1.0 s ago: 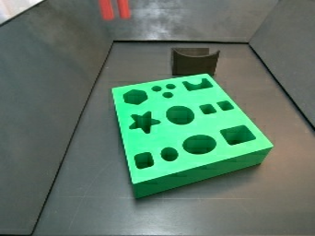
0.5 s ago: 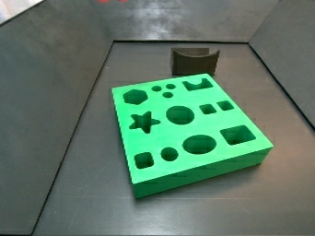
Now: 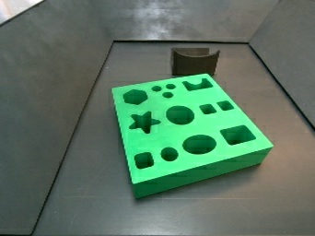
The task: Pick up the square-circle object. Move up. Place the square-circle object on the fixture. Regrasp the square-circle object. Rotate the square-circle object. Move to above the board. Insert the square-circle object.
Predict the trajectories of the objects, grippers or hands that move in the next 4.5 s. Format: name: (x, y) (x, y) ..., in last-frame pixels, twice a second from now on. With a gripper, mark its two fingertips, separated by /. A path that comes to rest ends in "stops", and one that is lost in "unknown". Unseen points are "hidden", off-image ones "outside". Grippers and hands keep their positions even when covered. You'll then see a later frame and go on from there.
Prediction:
red square-circle two-pronged peg: hidden hidden hidden (138, 21) (141, 60) (147, 93) (151, 116) (156, 126) (152, 131) (140, 139)
green board with shaped holes: (184, 132) (184, 132) (184, 132) (184, 132) (184, 132) (184, 132) (184, 132) (184, 132) (182, 132) (174, 134)
gripper: outside outside outside (159, 17)/(125, 18) (158, 66)/(127, 72) (167, 99)/(139, 106) (164, 118)/(137, 124) (174, 133)/(148, 140) (171, 128)/(146, 134) (150, 143)/(125, 149)

